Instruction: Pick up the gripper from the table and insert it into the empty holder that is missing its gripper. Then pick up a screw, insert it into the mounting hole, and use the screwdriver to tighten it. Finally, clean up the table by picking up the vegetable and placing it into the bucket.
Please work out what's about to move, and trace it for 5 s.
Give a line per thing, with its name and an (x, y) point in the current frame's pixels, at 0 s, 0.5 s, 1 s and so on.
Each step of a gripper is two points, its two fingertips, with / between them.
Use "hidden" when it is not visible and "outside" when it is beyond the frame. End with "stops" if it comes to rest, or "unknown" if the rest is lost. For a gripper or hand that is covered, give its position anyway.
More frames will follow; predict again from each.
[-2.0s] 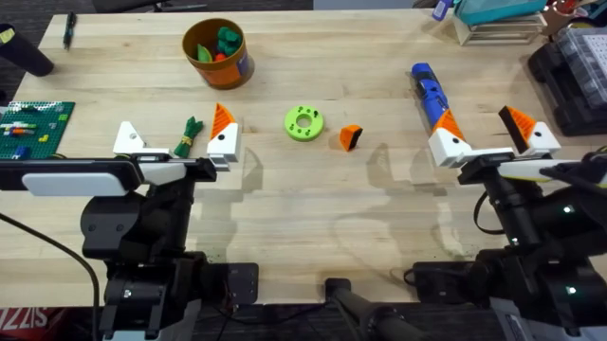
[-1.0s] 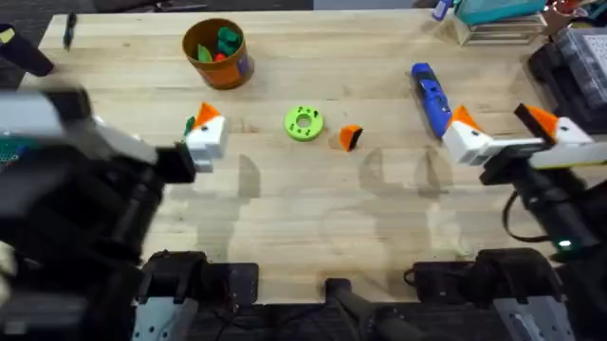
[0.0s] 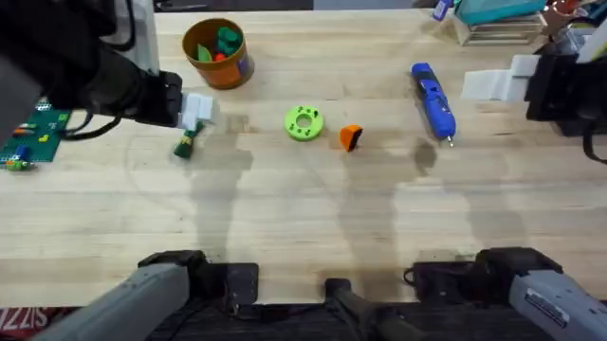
left gripper: (140, 124)/(203, 127) (151, 132)/(212, 136) (155, 134)/(215, 139) (154, 131)/(215, 138) (145, 112)/(211, 117) (155, 112)/(230, 117) (172, 118)/(250, 135) (184, 114)/(267, 139) (193, 114)/(276, 142) (201, 115)/(283, 144) (210, 116)/(290, 146)

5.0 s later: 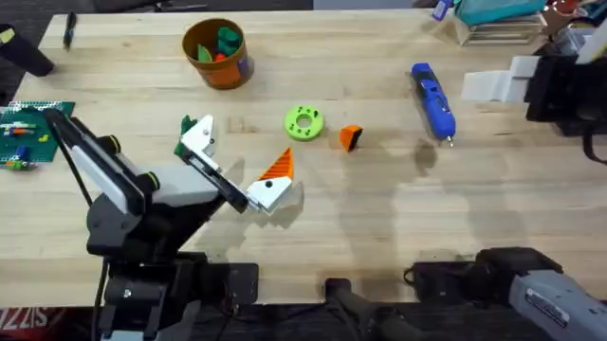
orange gripper finger with black pad: (351, 137) (351, 137) (351, 137) (351, 137) (351, 137) (351, 139) (347, 140) (326, 141) (306, 142) (282, 152) (262, 149)
left gripper: (210, 116)/(290, 146) (229, 122)/(303, 164) (235, 125)/(306, 170) (235, 125)/(306, 170) (235, 125)/(306, 170) (235, 125)/(306, 170) (236, 125)/(307, 171) (237, 126)/(308, 174) stops
right gripper: (472, 96)/(525, 104) (471, 96)/(524, 104) (394, 117)/(442, 114) (337, 151)/(377, 132) (335, 155)/(371, 133) (340, 153)/(364, 136) (344, 147)/(354, 140) (324, 145)/(333, 143) (303, 143)/(311, 146) (282, 151)/(289, 157) (262, 148)/(269, 154)

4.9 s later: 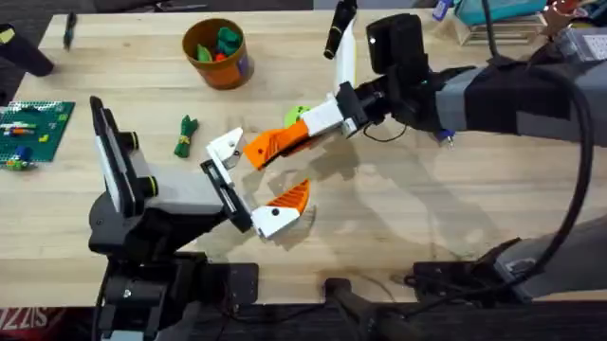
orange gripper finger with black pad: (263, 149) (257, 148) (253, 146) (247, 147) (244, 146) (244, 145) (248, 146) (251, 147) stops
left gripper: (240, 128)/(309, 177) (240, 128)/(309, 177) (239, 128)/(308, 176) (239, 128)/(307, 174) (237, 128)/(305, 171) (238, 128)/(304, 170) (253, 133)/(306, 174) (269, 137)/(308, 179) (281, 141)/(310, 182) stops
right gripper: (263, 148)/(270, 154) (258, 147)/(266, 153) (254, 145)/(262, 153) (247, 145)/(255, 153) (240, 144)/(249, 152) (243, 143)/(253, 151) (269, 138)/(287, 145) (295, 134)/(321, 138) (315, 131)/(346, 132) (308, 136)/(335, 130) (305, 137)/(327, 127)

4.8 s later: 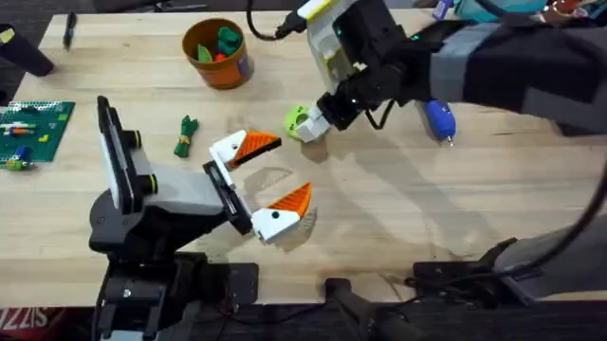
right gripper: (304, 139)/(328, 129) (306, 134)/(326, 124) (307, 128)/(324, 119) (307, 123)/(321, 114) (305, 122)/(320, 112) (306, 122)/(320, 113) (310, 119)/(319, 113) (313, 117)/(319, 114) (312, 111)/(317, 107) (311, 110)/(319, 104) (309, 112)/(322, 103)

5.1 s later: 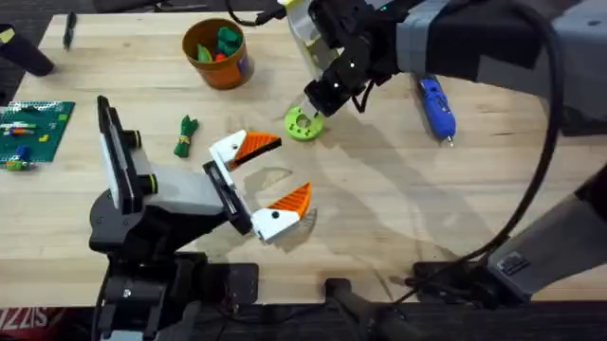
lime green ring-shaped screw holder: (303, 123) (303, 123) (303, 123) (296, 100) (303, 110) (310, 120) stops
right gripper: (308, 113)/(322, 103) (310, 117)/(322, 111) (313, 116)/(319, 112) (307, 95)/(313, 91) (311, 104)/(317, 100) (315, 114)/(321, 110) (317, 113)/(323, 109) (333, 85)/(339, 82) (302, 91)/(308, 87) (241, 142)/(248, 138) (233, 152)/(240, 148)

